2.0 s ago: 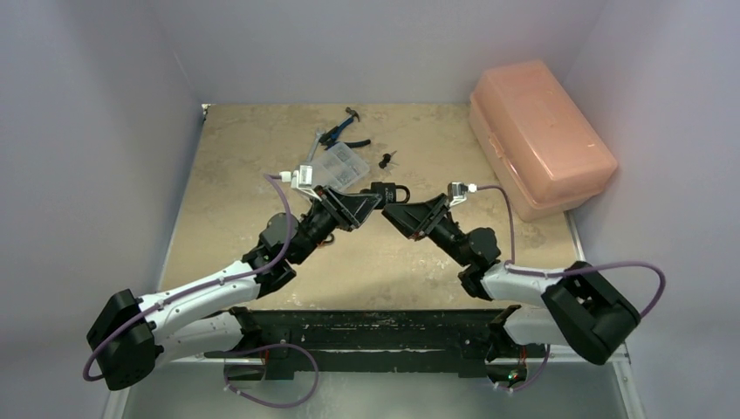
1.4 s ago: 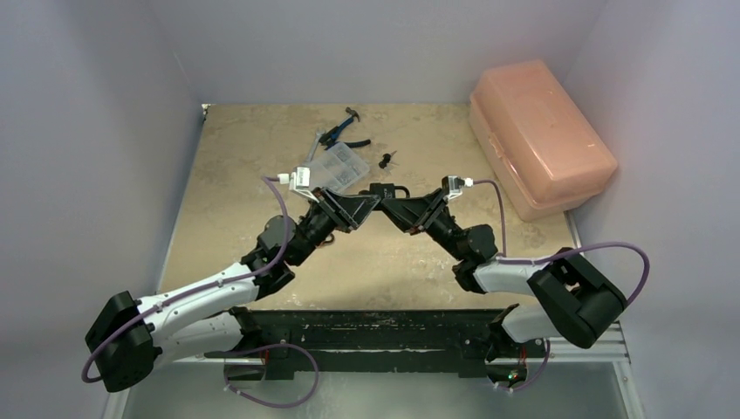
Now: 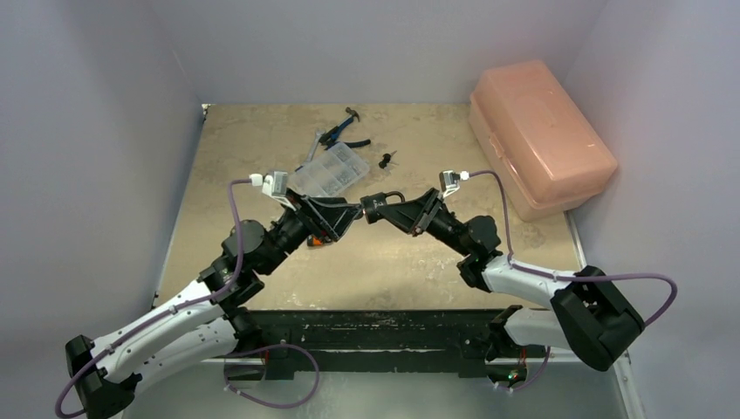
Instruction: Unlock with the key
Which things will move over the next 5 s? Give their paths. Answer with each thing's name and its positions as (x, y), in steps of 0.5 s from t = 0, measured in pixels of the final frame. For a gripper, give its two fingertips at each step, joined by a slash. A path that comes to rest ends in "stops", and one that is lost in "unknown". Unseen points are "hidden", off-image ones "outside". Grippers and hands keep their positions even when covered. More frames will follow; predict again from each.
black padlock: (379, 206) (379, 212) (378, 215) (378, 215) (377, 215) (376, 216) (376, 219) (383, 232) stops
robot's left gripper: (344, 198)/(360, 204) (347, 212)/(358, 219) (358, 223)/(364, 229) (361, 224)/(363, 226) (358, 224)/(360, 225) (349, 221)/(359, 229) (340, 214)/(358, 237) (366, 231)/(376, 256) (380, 239)/(384, 254) (380, 240)/(385, 251) (378, 234)/(383, 246)
robot's right gripper: (379, 207)/(377, 208) (379, 214)/(378, 214) (379, 219)/(377, 218) (379, 217)/(376, 218) (376, 218)/(375, 218) (373, 219)/(372, 220) (375, 223)/(375, 220) (383, 239)/(382, 231) (382, 241)/(381, 232) (382, 240)/(381, 232) (381, 231)/(386, 209)

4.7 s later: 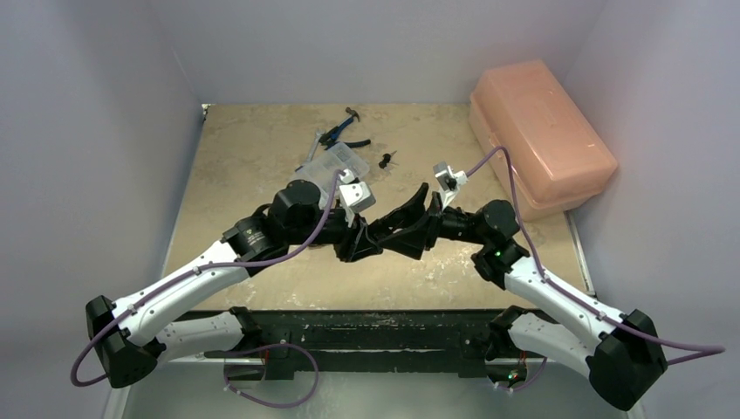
black padlock: (378, 234) (377, 230) (373, 224) (370, 220) (369, 218) (367, 217) (372, 231) (371, 244) stops
robot's left gripper: (378, 237)/(383, 248) (378, 234)/(383, 246) (373, 227)/(379, 238) (368, 221)/(376, 232) (367, 220)/(374, 231) (359, 220)/(368, 229) (366, 234)/(372, 245) (366, 251)/(369, 263) stops
robot's right gripper: (379, 241)/(379, 221) (383, 217)/(389, 206) (382, 209)/(385, 205) (376, 210)/(384, 204) (377, 214)/(384, 208) (375, 220)/(381, 211) (409, 207)/(430, 184) (392, 234)/(408, 197) (377, 259)/(382, 221) (374, 256)/(379, 222) (368, 246)/(372, 222)

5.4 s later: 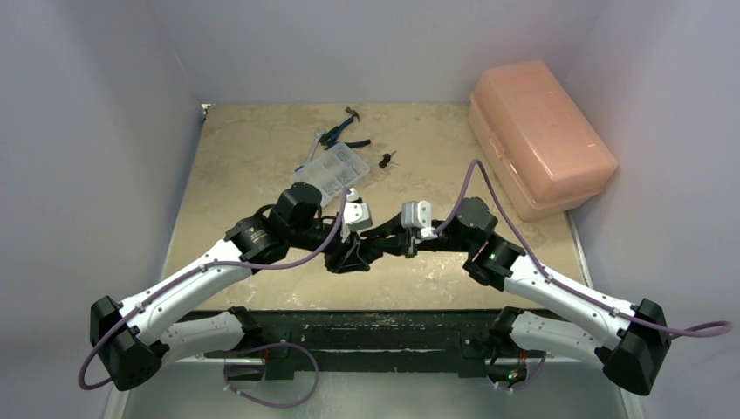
black padlock: (369, 247) (373, 243) (378, 241) (378, 230) (379, 221) stops
robot's left gripper: (369, 255)/(371, 267) (366, 245)/(370, 257) (353, 218)/(369, 251) (337, 204)/(361, 230) (337, 205)/(361, 230) (337, 205)/(360, 230) (333, 204)/(356, 226) (331, 206)/(352, 225) (327, 203)/(347, 221) stops
robot's right gripper: (361, 239)/(361, 234) (362, 233)/(362, 229) (374, 230)/(376, 228) (379, 217)/(381, 216) (372, 202)/(389, 203) (386, 192)/(410, 197) (396, 175)/(424, 176) (386, 146)/(411, 150) (373, 154)/(398, 157) (379, 154)/(393, 155) (382, 156)/(388, 157)

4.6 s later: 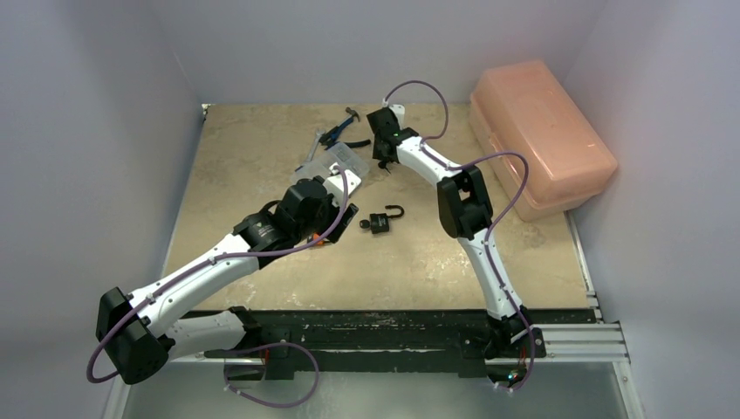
black-headed keys on a ring: (384, 166) (385, 171) (383, 154) (392, 172) (387, 192) (382, 211) (375, 220) (369, 229) (369, 243) (370, 257) (368, 258)
robot's left gripper: (327, 204)/(346, 220) (327, 204)/(346, 220) (327, 203)/(346, 219) (323, 199)/(342, 214) (312, 192)/(335, 206) (320, 189)/(344, 203) (347, 198)/(364, 214) (356, 205)/(370, 222) (361, 211)/(372, 230) (365, 224)/(367, 248) (368, 229)/(367, 254)
robot's right gripper: (382, 155)/(390, 155) (382, 159)/(388, 160) (383, 145)/(390, 145) (390, 162)/(396, 161) (395, 187)/(401, 185) (387, 211)/(392, 206) (370, 223)/(374, 216) (365, 228)/(369, 221) (365, 242)/(367, 234) (369, 262)/(369, 253) (367, 259)/(366, 250)

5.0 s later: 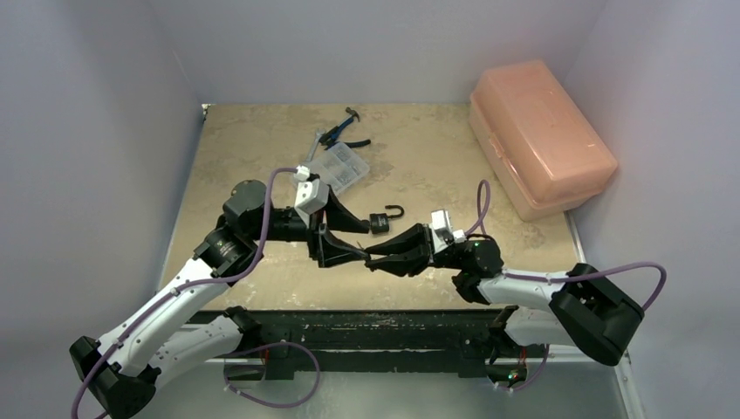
black-headed keys on a ring: (368, 258) (368, 250) (369, 244) (369, 244) (369, 242) (368, 243) (367, 243) (368, 237) (361, 224) (357, 216) (356, 213)
robot's left gripper: (368, 229)/(368, 254) (369, 217)/(369, 235) (366, 217)/(365, 235) (367, 218)/(368, 232) (368, 226)/(368, 230) (367, 222)/(367, 235) (366, 222)/(366, 235) (366, 214)/(367, 216) (357, 202)/(359, 203) (352, 198)/(354, 198) (352, 196)/(354, 196)
robot's right gripper: (367, 259)/(366, 250) (367, 249)/(366, 239) (369, 245)/(368, 236) (370, 245)/(368, 236) (370, 241)/(369, 232) (369, 241)/(368, 231) (367, 241)/(366, 232) (366, 244)/(363, 221) (371, 238)/(373, 206) (363, 224)/(371, 202) (353, 211)/(360, 199)

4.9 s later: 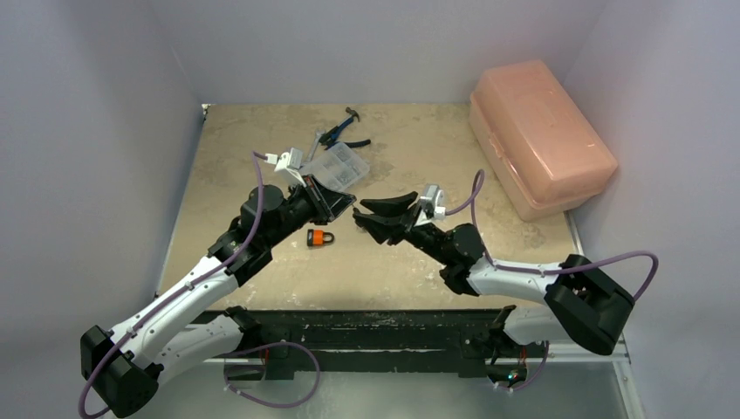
black-headed keys on a ring: (356, 213) (355, 212) (355, 211) (354, 211) (353, 214) (359, 222) (383, 235) (390, 243) (386, 248) stops
robot's left gripper: (352, 196)/(354, 196) (351, 196)/(353, 196) (351, 195)/(352, 195) (350, 196)/(351, 196) (349, 197)/(350, 196) (325, 199)/(350, 201) (311, 201)/(334, 218) (316, 221)/(328, 244) (318, 220)/(327, 247) (315, 226)/(322, 243) (327, 228)/(337, 236)
robot's right gripper: (354, 213)/(361, 201) (348, 215)/(355, 205) (348, 213)/(355, 203) (349, 213)/(356, 204) (351, 208)/(352, 207) (359, 215)/(359, 215) (386, 226)/(387, 225) (391, 235)/(392, 235) (386, 243)/(387, 242) stops

